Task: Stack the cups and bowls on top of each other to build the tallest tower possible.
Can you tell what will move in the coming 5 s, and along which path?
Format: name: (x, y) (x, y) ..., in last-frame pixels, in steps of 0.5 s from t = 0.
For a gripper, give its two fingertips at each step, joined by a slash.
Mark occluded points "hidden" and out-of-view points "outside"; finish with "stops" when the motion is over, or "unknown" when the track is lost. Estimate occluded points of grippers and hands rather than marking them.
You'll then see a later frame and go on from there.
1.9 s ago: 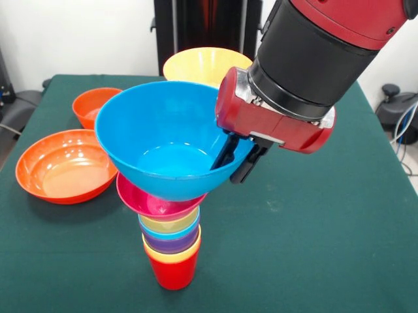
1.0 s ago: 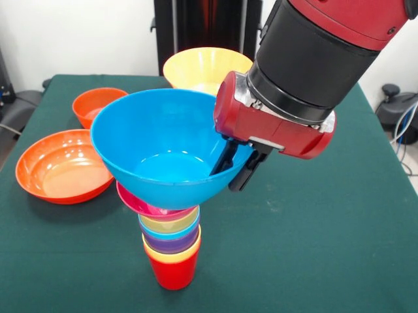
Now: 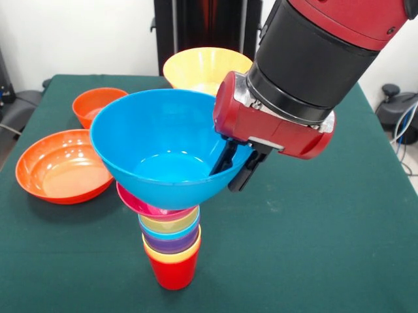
large blue bowl: (171, 148) (165, 148) (156, 147) (152, 145) (152, 145) (152, 145) (153, 146) (153, 147) (153, 147) (153, 147) (155, 167)
gripper: (231, 189)/(227, 187) (226, 188)/(222, 187) (215, 188)/(211, 187) (213, 187)/(209, 186) (213, 187)/(209, 185) (213, 187)/(209, 185) (213, 188)/(209, 187) (213, 188)/(209, 187) (213, 188)/(209, 187) (213, 188)/(209, 187) (229, 193)/(193, 183)

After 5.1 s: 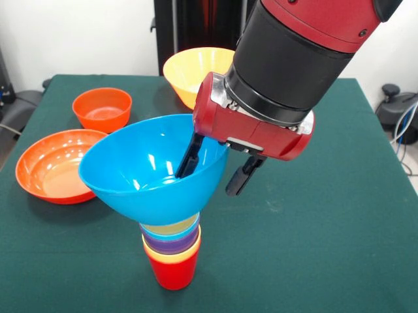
large blue bowl: (155, 169) (155, 169) (155, 169) (155, 169) (155, 169) (155, 169) (154, 166) (153, 153) (153, 156) (154, 160) (155, 162)
gripper: (229, 193)/(193, 183) (229, 193)/(193, 183) (229, 193)/(193, 183) (229, 193)/(193, 183) (228, 195)/(193, 184) (228, 195)/(193, 185) (221, 193)/(201, 187) (212, 192)/(210, 191) (212, 193)/(210, 193) (211, 199)/(210, 198) (212, 199)/(211, 199)

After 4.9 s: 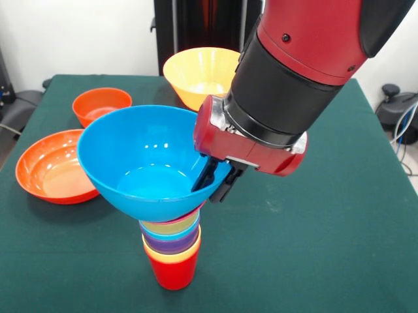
gripper: (211, 199)/(210, 199) (213, 199)/(211, 199) (214, 198)/(213, 198) (214, 193)/(213, 193) (214, 193)/(213, 192) (216, 193)/(212, 192) (231, 196)/(197, 187) (231, 196)/(197, 187) (232, 190)/(199, 180) (245, 161)/(211, 151) (252, 147)/(218, 137)

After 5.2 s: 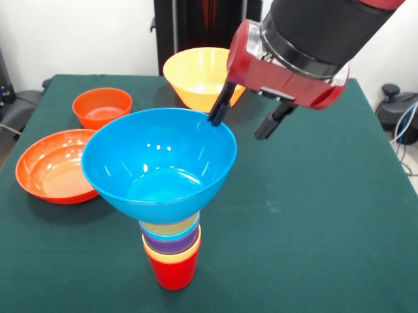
gripper: (258, 137)/(224, 127) (280, 94)/(245, 82) (286, 31)/(248, 15) outside outside outside outside outside outside (20, 14)/outside (35, 34)/(9, 34)

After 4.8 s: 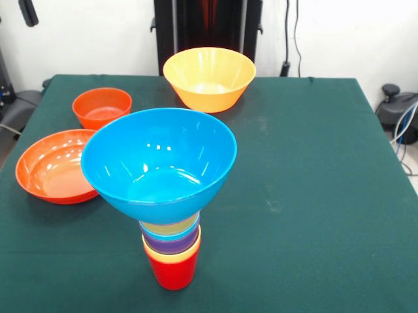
wide shallow orange bowl: (69, 167) (69, 167) (69, 167) (69, 167) (69, 167) (69, 167) (69, 167) (67, 167) (63, 168) (55, 171) (54, 171)
gripper: (28, 24)/outside (43, 52)/(17, 54) (58, 95)/(32, 97) (82, 125)/(58, 129) (80, 135)/(56, 142) (64, 130)/(39, 139) (47, 138)/(21, 147) (55, 153)/(31, 161) (48, 165)/(26, 172) (40, 162)/(17, 170) (27, 152)/(3, 160)

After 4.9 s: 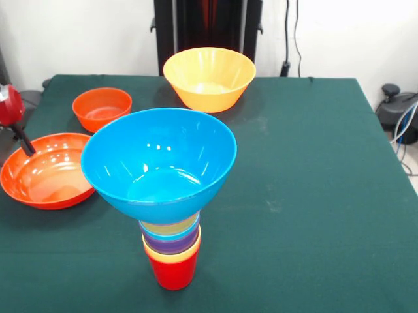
gripper: (31, 156)/(7, 164) (9, 139)/outside (2, 136)/outside (10, 140)/outside (23, 144)/outside (41, 155)/(18, 163) (61, 165)/(40, 174) (63, 167)/(42, 176) (37, 158)/(13, 167) (21, 155)/outside (20, 167)/outside

